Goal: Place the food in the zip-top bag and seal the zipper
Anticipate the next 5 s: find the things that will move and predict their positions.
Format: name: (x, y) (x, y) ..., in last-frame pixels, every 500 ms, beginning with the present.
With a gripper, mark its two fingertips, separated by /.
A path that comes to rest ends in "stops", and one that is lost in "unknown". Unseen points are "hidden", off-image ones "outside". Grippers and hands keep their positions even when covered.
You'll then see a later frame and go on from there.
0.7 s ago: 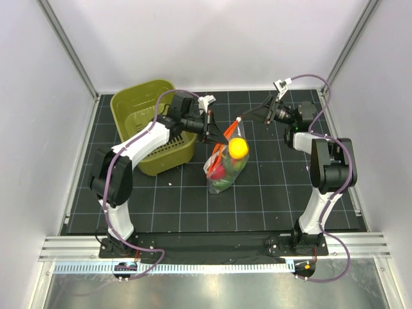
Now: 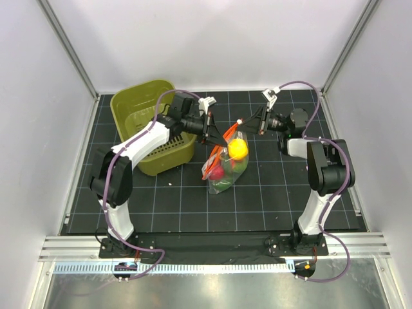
clear zip-top bag of toy food with orange zipper: (227, 160) (230, 159) (233, 158) (233, 163) (232, 167) (232, 167) (232, 168) (233, 166) (232, 167) (232, 168) (238, 161)
robot's left gripper: (227, 145)/(227, 145) (224, 139)/(230, 137) (231, 108)/(238, 107) (245, 120)/(249, 120) (242, 132)/(247, 133) (240, 136)/(244, 137) (239, 139)/(240, 139) (240, 137)/(240, 137) (239, 137)/(239, 137) (238, 138)/(238, 139) (234, 142)/(234, 142)
robot's right gripper: (236, 128)/(236, 127) (237, 129)/(237, 129) (240, 127)/(240, 127) (237, 140)/(237, 140) (237, 142)/(237, 142) (237, 143)/(237, 143) (237, 143)/(237, 143) (236, 143)/(238, 141) (237, 143)/(239, 141) (238, 142)/(238, 142) (246, 132)/(246, 132)

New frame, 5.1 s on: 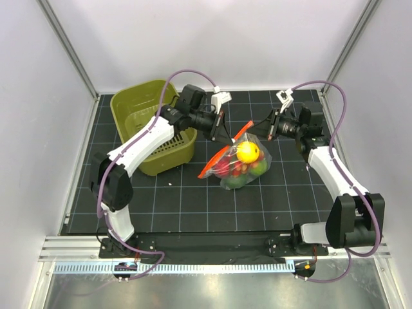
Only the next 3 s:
clear zip-top bag of toy food with orange zipper: (239, 160) (252, 147) (254, 140) (235, 130) (223, 125) (220, 125) (220, 126)
robot's left gripper: (232, 143)/(232, 143) (223, 153)/(223, 153) (221, 154)/(222, 155) (194, 142)/(201, 143) (171, 131)/(189, 129) (157, 128)/(178, 123) (145, 155)/(167, 148)
robot's right gripper: (249, 129)/(249, 129) (269, 115)/(269, 115) (270, 109)/(270, 109) (236, 97)/(236, 97) (219, 91)/(232, 94) (253, 106)/(269, 118) (263, 134)/(281, 147)

